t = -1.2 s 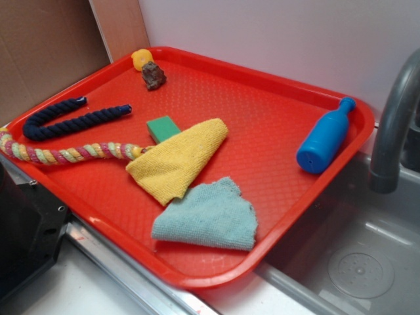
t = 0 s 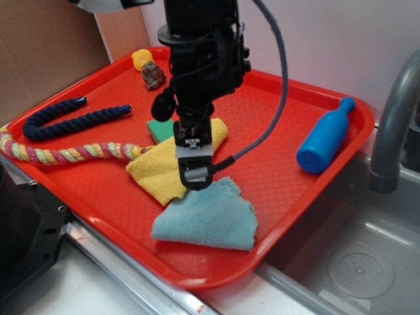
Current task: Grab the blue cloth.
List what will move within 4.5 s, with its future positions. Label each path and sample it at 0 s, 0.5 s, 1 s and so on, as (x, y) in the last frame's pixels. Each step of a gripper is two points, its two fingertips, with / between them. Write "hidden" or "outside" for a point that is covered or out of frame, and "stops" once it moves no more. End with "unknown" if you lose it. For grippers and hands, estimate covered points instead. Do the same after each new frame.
light blue cloth: (209, 218) (209, 218) (209, 218) (209, 218) (205, 218) (192, 202) (195, 196) (202, 196) (224, 144) (165, 62)
robot's right gripper: (207, 134)/(209, 175) (208, 135)/(209, 176) (237, 172)/(220, 228) (257, 204)/(238, 261) (228, 222)/(211, 278) (183, 185)/(161, 231) (209, 185)/(184, 226) (217, 196)/(204, 219) (236, 155)/(229, 167) (185, 54)/(185, 63)

